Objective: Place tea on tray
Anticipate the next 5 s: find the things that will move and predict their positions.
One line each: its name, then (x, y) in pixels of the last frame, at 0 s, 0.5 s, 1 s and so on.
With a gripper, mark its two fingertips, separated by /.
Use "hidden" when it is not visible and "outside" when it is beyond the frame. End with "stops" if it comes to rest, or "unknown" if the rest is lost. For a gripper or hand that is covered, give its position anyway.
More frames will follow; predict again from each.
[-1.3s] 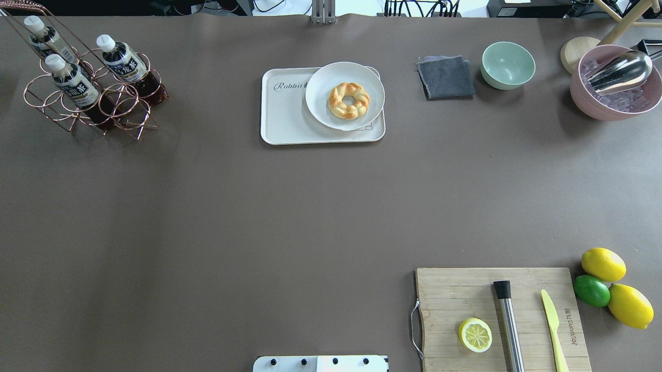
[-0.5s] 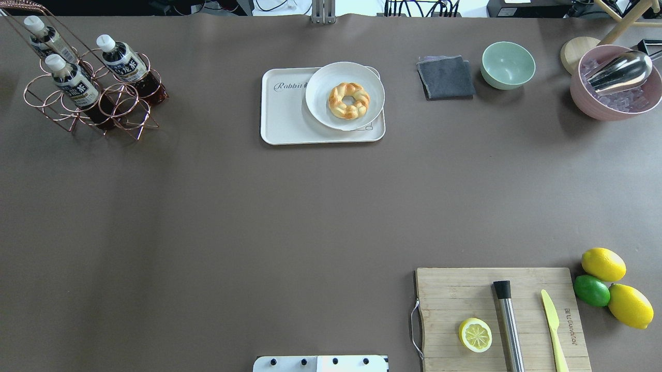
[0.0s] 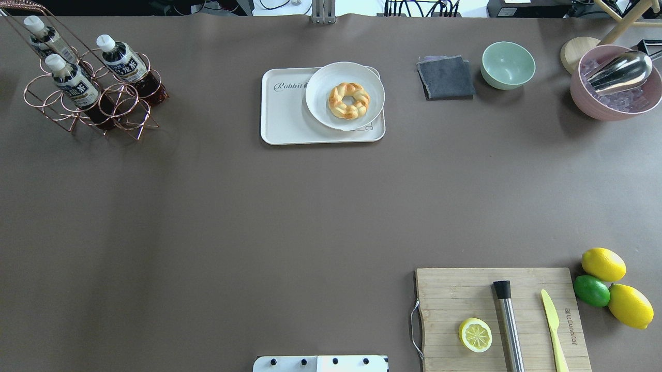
robot's left gripper: outside outside outside outside outside outside outside outside outside/(28, 94) (21, 75)/(57, 84) (27, 67)/(63, 76)
robot's right gripper: outside outside outside outside outside outside (582, 128)/(616, 108) (511, 128)/(546, 111) (456, 122)/(491, 106) (421, 127)/(456, 108) (419, 128)/(454, 109)

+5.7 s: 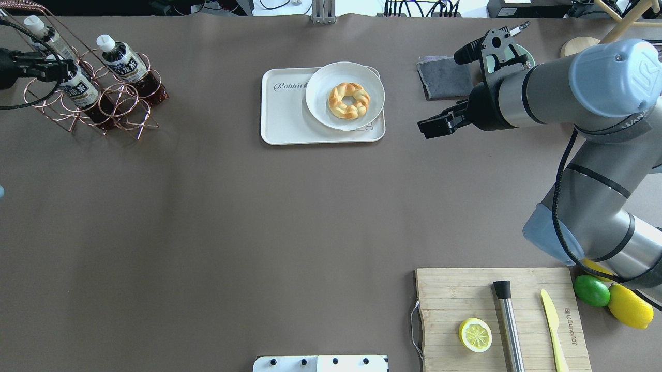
tea bottle with white cap: (83, 94) (82, 93) (81, 91) (72, 86) (44, 75) (27, 69) (70, 93) (113, 116) (204, 148) (276, 172) (291, 178)
robot's left gripper: (40, 58)/(71, 66) (43, 60)/(71, 67) (50, 58)/(68, 63) (41, 51)/(55, 54) outside/(12, 32) outside outside (47, 57)/(62, 58) (180, 114)/(195, 118) (268, 140)/(284, 144) (290, 140)/(306, 144)

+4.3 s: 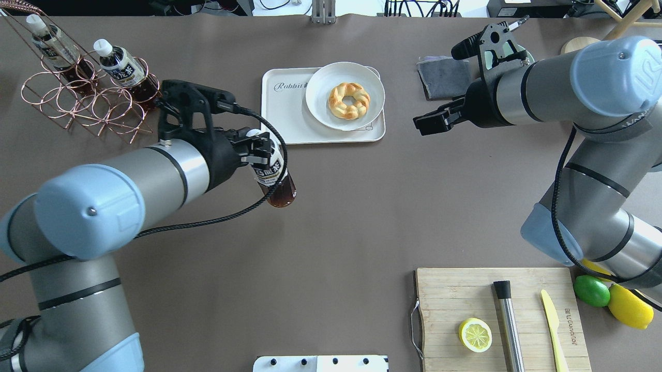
tea bottle with white cap: (271, 169) (285, 175) (300, 181) (313, 187) (316, 190) stops
robot's left gripper: (252, 135)/(268, 140) (286, 138)/(302, 143) (293, 149)/(308, 153) (295, 158)/(311, 162) (288, 159)/(313, 165) (273, 153)/(318, 164) (232, 130)/(276, 140) (115, 102)/(157, 115) (41, 102)/(80, 120) (35, 107)/(74, 125) (24, 119)/(62, 135)
robot's right gripper: (414, 123)/(450, 104) (412, 123)/(448, 103) (411, 123)/(447, 104) (411, 124)/(447, 104) (412, 124)/(447, 105) (410, 123)/(445, 103) (389, 122)/(426, 103) (345, 135)/(384, 115) (313, 158)/(355, 137) (294, 181)/(338, 161) (293, 186)/(335, 167)

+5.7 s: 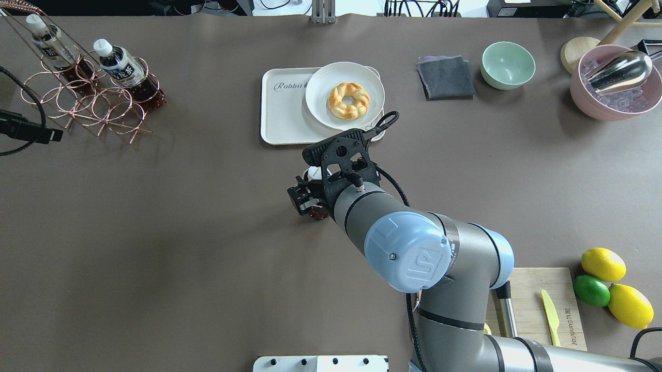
tea bottle with white cap: (319, 192) (319, 192) (318, 191) (308, 177) (298, 122) (283, 81) (283, 72) (289, 82) stops
robot's left gripper: (20, 120)/(58, 136) (21, 119)/(59, 135) (21, 119)/(59, 135) (21, 119)/(59, 135) (16, 118)/(54, 133) (6, 114)/(44, 129) (5, 112)/(43, 127) (7, 110)/(45, 125) (7, 110)/(45, 124) (7, 110)/(45, 125) outside/(29, 124)
robot's right gripper: (298, 180)/(336, 164) (298, 177)/(332, 163) (299, 177)/(329, 164) (297, 157)/(313, 150) (288, 88)/(305, 83) (259, 39)/(276, 35) (264, 40)/(279, 36) (270, 52)/(285, 49) (270, 57)/(284, 53) (257, 56)/(291, 48) (284, 50)/(327, 43)

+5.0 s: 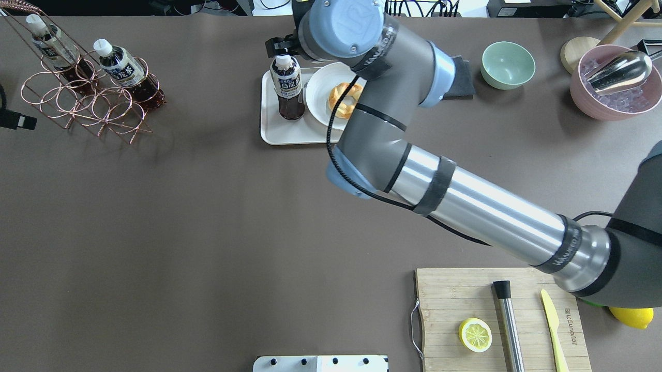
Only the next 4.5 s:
robot's left gripper: outside/(31, 124) outside outside outside outside stops
robot's right gripper: (281, 50)/(324, 43) (438, 63)/(483, 67) (620, 105)/outside outside outside stops

